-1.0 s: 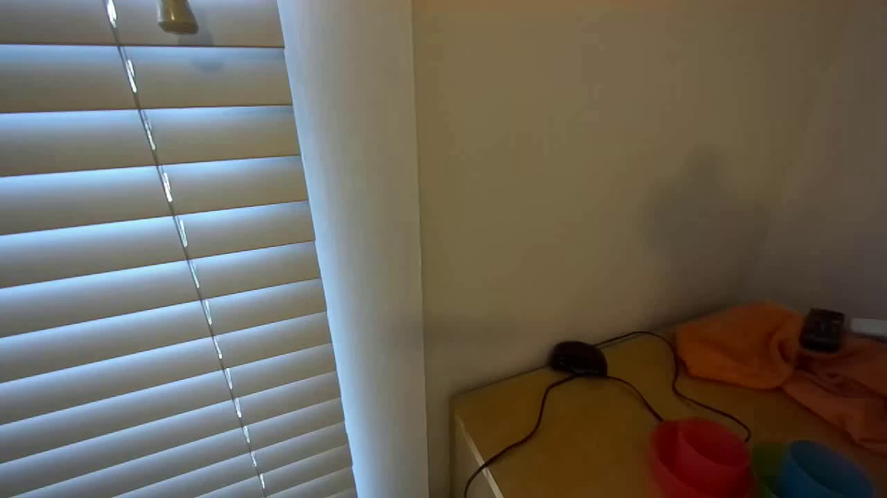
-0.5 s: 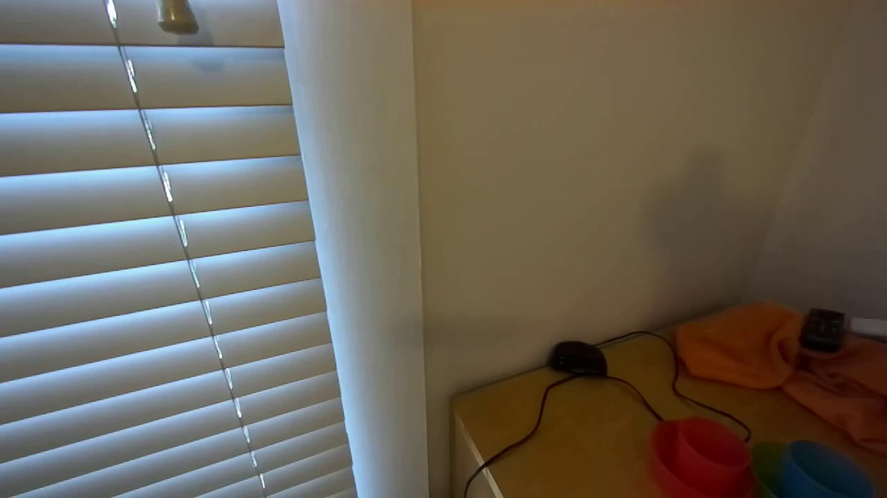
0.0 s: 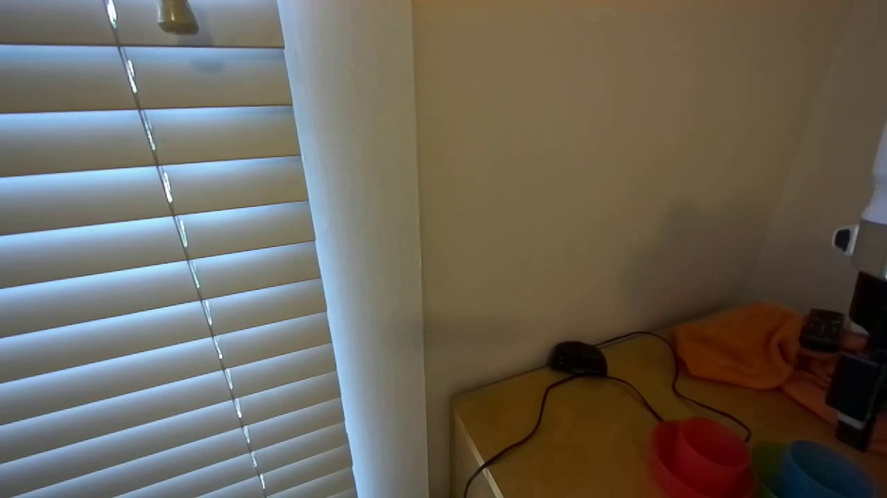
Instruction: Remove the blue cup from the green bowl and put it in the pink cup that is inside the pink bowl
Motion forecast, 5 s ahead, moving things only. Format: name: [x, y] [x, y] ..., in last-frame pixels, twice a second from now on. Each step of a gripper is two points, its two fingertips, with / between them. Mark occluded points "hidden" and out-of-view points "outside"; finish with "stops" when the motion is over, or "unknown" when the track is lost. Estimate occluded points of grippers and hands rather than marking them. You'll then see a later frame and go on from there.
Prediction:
blue cup: [820, 480] [820, 480] [820, 480] [820, 480] [817, 456] [811, 412] [795, 378] [743, 405] [727, 414] [721, 427] [715, 447]
gripper: outside/[854, 442] outside/[856, 497] [866, 467]/[820, 486] [830, 482]/[807, 496] [817, 480]/[815, 482] [852, 418]/[851, 420] [806, 380]/[806, 383] [749, 414]/[750, 417] [736, 424]/[736, 427] [733, 416]/[734, 425] [771, 388]/[771, 428]

